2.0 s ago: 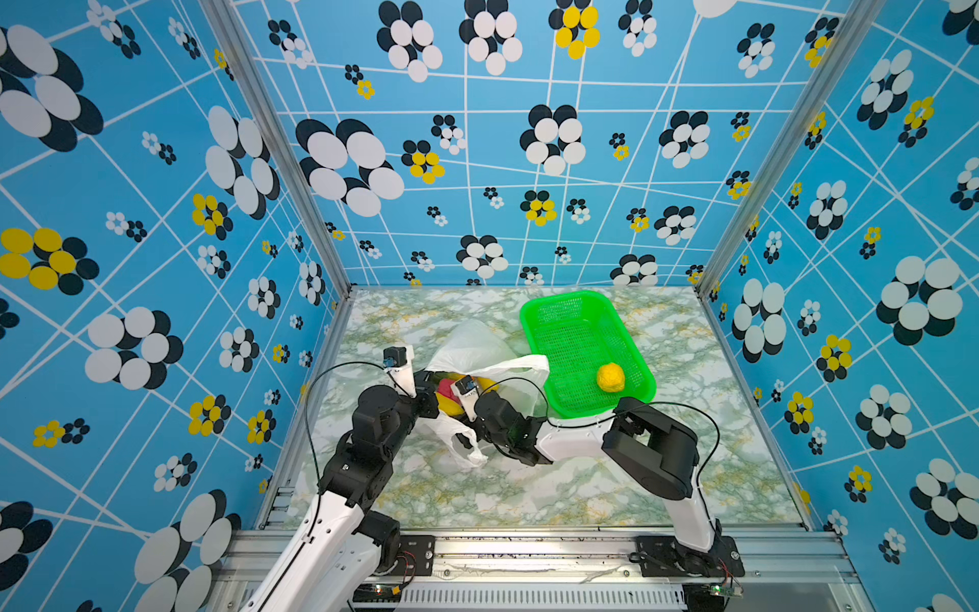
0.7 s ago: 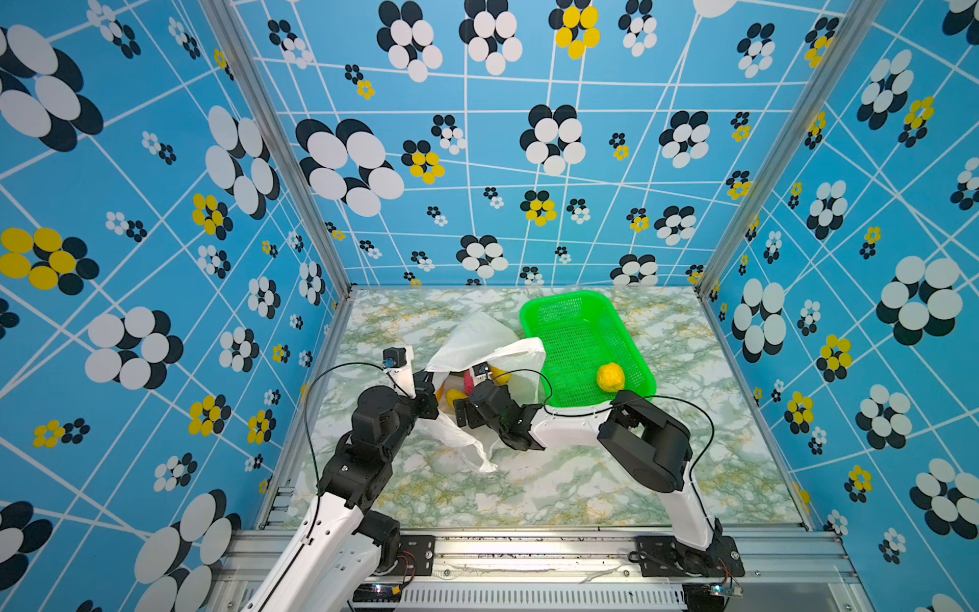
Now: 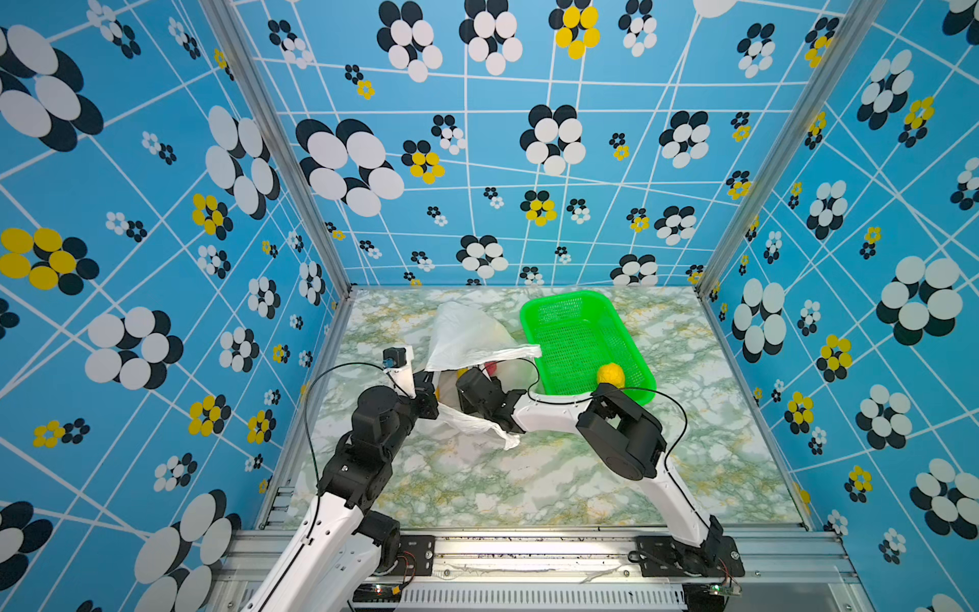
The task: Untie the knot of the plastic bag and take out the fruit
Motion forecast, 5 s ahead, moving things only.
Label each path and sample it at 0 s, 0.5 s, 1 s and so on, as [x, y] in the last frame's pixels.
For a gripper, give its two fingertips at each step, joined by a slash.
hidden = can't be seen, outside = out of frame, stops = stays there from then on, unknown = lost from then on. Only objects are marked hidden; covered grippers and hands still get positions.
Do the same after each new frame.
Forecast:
white plastic bag: [476, 375] [476, 379] [483, 388] [481, 392] [489, 402] [488, 414] [481, 423] [469, 402] [443, 371] [415, 358] [411, 364]
oblong yellow fruit: [450, 393] [489, 379] [498, 380] [485, 389] [513, 392] [501, 405] [474, 421] [464, 419] [450, 392] [455, 380] [487, 367]
red apple: [489, 369] hidden hidden hidden [503, 413] hidden [485, 453] hidden hidden hidden hidden
dark green cucumber: hidden hidden [479, 384] hidden [486, 401] [488, 405] hidden [488, 412] hidden hidden hidden
round green fruit: hidden hidden [476, 370] hidden [481, 385] [488, 387] [491, 394] [489, 396] hidden hidden hidden
robot's left gripper: [431, 370]/[432, 370] [432, 371]/[433, 371] [432, 371]/[433, 371] [425, 376]/[426, 376] [428, 376]/[429, 376] [428, 376]/[429, 376] [427, 375]/[428, 375] [428, 349]/[429, 349] [410, 265]/[411, 265] [434, 358]/[435, 358] [418, 349]/[420, 350]
robot's right gripper: [462, 388]/[482, 382] [486, 391]/[497, 388] [497, 387]/[508, 385] [466, 401]/[476, 397] [506, 392]/[515, 387] [503, 410]/[509, 400] [464, 441]/[471, 432] [467, 437]/[475, 422] [433, 380]/[443, 372] [445, 391]/[454, 383] [479, 378]/[489, 372]

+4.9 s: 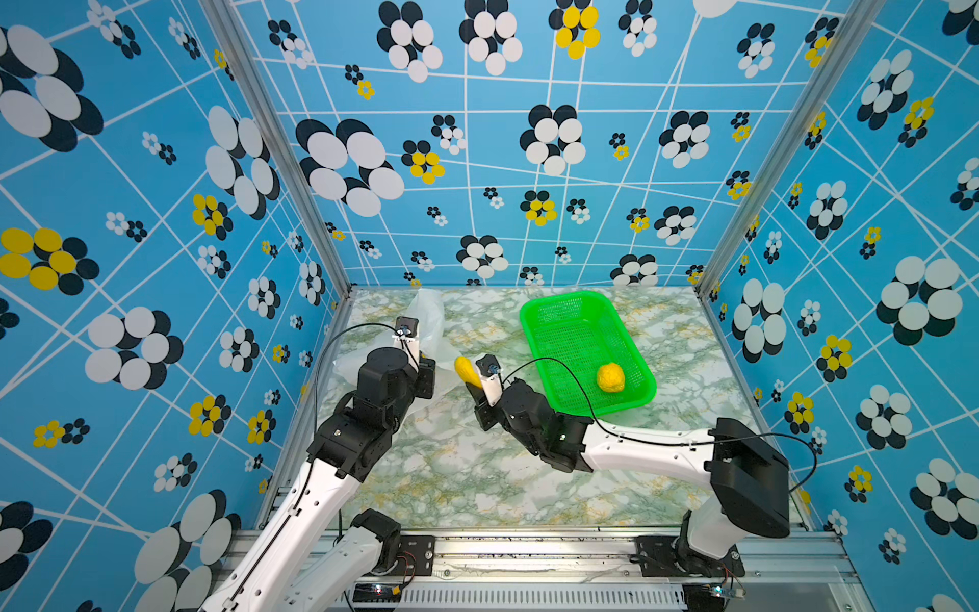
white plastic bag: [407, 360] [427, 379] [421, 377] [420, 379] [420, 381] [422, 379] [422, 379] [420, 378] stops
oblong yellow fruit: [470, 375] [555, 335] [580, 348] [578, 376] stops
robot's right gripper: [467, 384]/[478, 377] [547, 345]/[559, 342] [574, 349]/[585, 350] [564, 351]/[591, 355] [594, 330]/[626, 346] [518, 400]/[540, 384] [436, 434]/[453, 417] [422, 407]/[442, 400] [416, 380]/[442, 381] [415, 373]/[445, 377] [427, 376]/[445, 378]

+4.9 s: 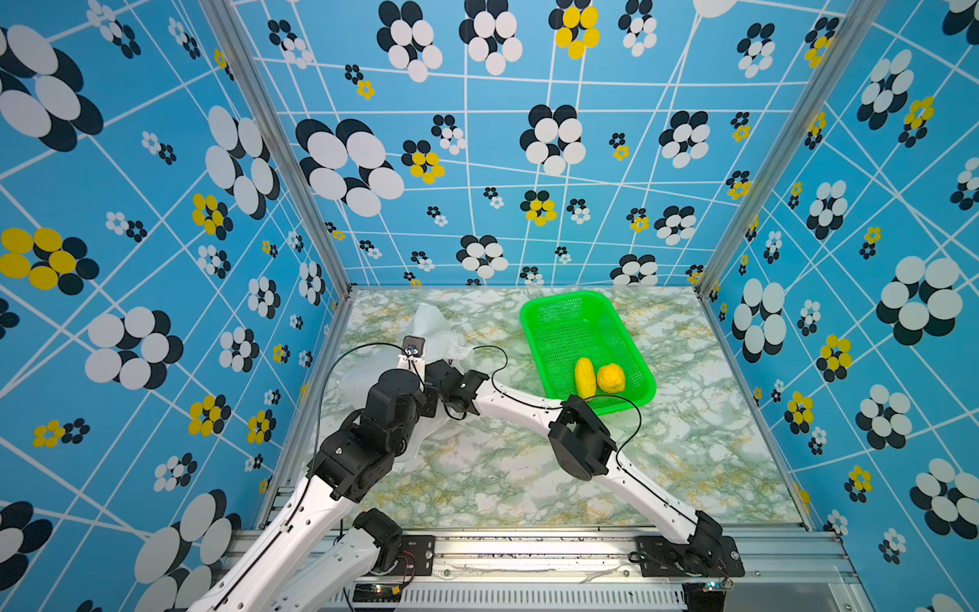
yellow mango: hidden [445, 361] [460, 403] [502, 384] [621, 343] hidden hidden hidden [560, 345] stops
robot's left gripper: [421, 367]/[422, 367] [421, 367]/[422, 367] [420, 366]/[421, 367] [420, 366]/[421, 367] [419, 366]/[420, 367] [419, 366]/[420, 367] [419, 366]/[420, 367] [419, 366]/[420, 366] [404, 364]/[430, 368] stops
robot's right gripper: [425, 374]/[445, 377] [442, 383]/[457, 384] [449, 419]/[462, 417] [494, 397]/[505, 393] [608, 350]/[619, 354] [588, 346]/[597, 347] [578, 355]/[588, 356] [571, 362]/[590, 364] [572, 356]/[606, 360] [531, 399]/[556, 376] [450, 449]/[467, 424]

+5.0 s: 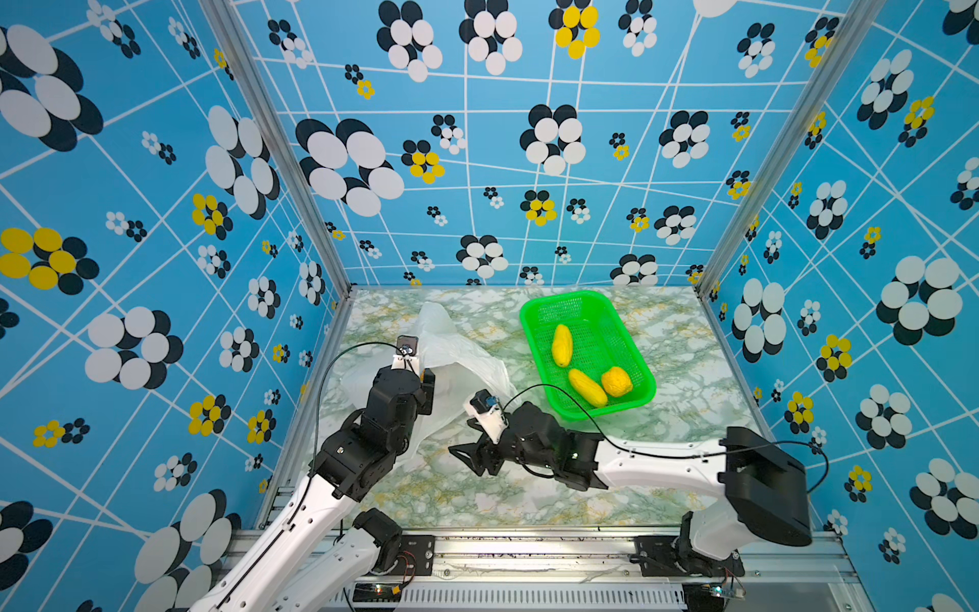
white plastic bag: [422, 381] [421, 381] [421, 381] [421, 381] [416, 379] [414, 379] [414, 380] [424, 385] [435, 390] [446, 395] [455, 401]
orange fruit: [425, 373] [425, 373] [425, 373] [425, 373] [425, 373] hidden hidden hidden hidden [467, 364] [471, 379]
robot's left gripper: [400, 364]/[427, 368] [413, 366]/[415, 366] [415, 367]/[417, 367] [419, 368]/[421, 368] [419, 367]/[420, 368] [419, 367]/[420, 368] [419, 367]/[420, 368] [420, 367]/[421, 367] [422, 362]/[423, 362] [441, 372]/[442, 372] [434, 369]/[435, 369]
robot's right gripper: [450, 449]/[467, 424] [430, 430]/[451, 417] [420, 423]/[443, 414] [406, 432]/[429, 421] [410, 395]/[429, 392] [388, 390]/[417, 384] [395, 395]/[416, 389] [420, 403]/[440, 397] [434, 404]/[453, 397] [432, 404]/[451, 396] [432, 436]/[451, 425]

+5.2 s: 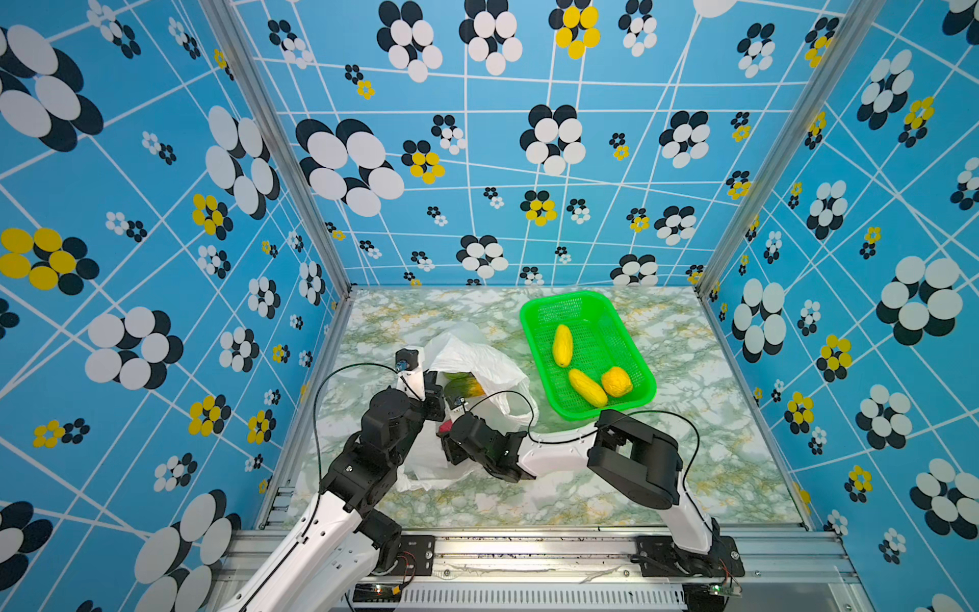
red apple: [448, 433] [464, 424] [479, 415] [581, 381] hidden [590, 350] [588, 353] stops
dark green cucumber: [460, 390] [467, 398] [474, 405] stops
robot's right gripper: [438, 435]/[456, 425] [439, 432]/[459, 418] [466, 414]/[488, 401] [562, 375]/[586, 367] [605, 337]/[629, 342] [586, 337]/[607, 340] [582, 341]/[606, 345] [579, 343]/[602, 347] [575, 347]/[604, 352] [563, 351]/[591, 347] [492, 426]/[504, 405]

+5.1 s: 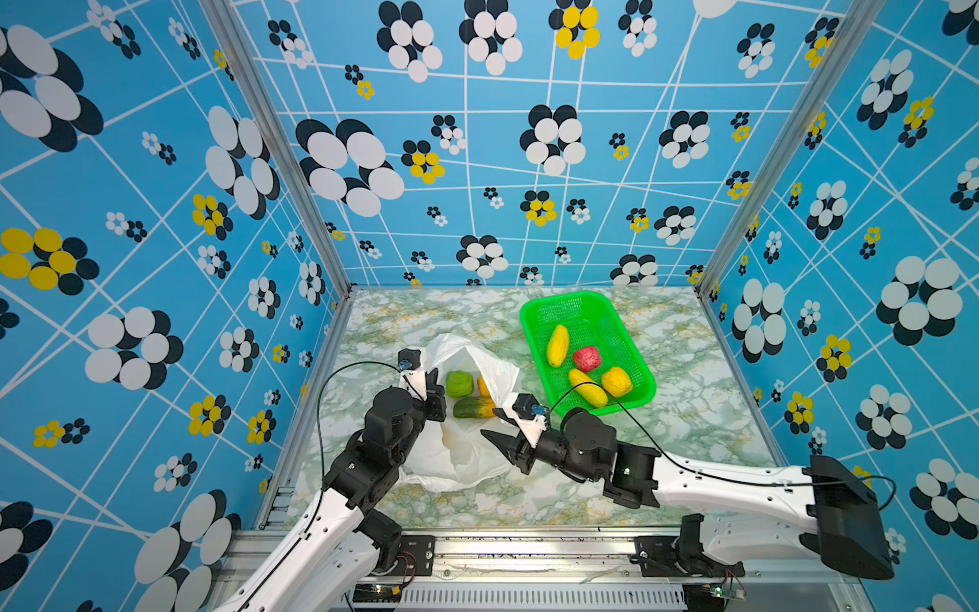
white plastic bag: [460, 412] [463, 415] [468, 420] [474, 426] [477, 426] [477, 426] [474, 425] [475, 423] [481, 411] [484, 404] [487, 405]
dark green cucumber: [477, 407] [477, 407] [479, 406] [481, 406] hidden hidden hidden hidden [479, 430] [504, 413] [558, 384]
robot's left gripper: [436, 370]/[437, 370] [434, 372]/[435, 372] [481, 386]/[482, 387] [462, 401]/[463, 401] [466, 402]/[467, 402] [472, 399]/[473, 399] [458, 396]/[459, 396] [461, 394]/[462, 395] [466, 367]/[466, 367] stops
robot's right gripper: [482, 431]/[493, 412] [463, 424]/[477, 413] [459, 440]/[475, 430] [464, 412]/[500, 402] [464, 405]/[499, 392] [454, 422]/[485, 402] [445, 414]/[473, 397] [459, 412]/[470, 404] [470, 422]/[481, 414] [486, 425]/[498, 416] [554, 382]/[569, 376]

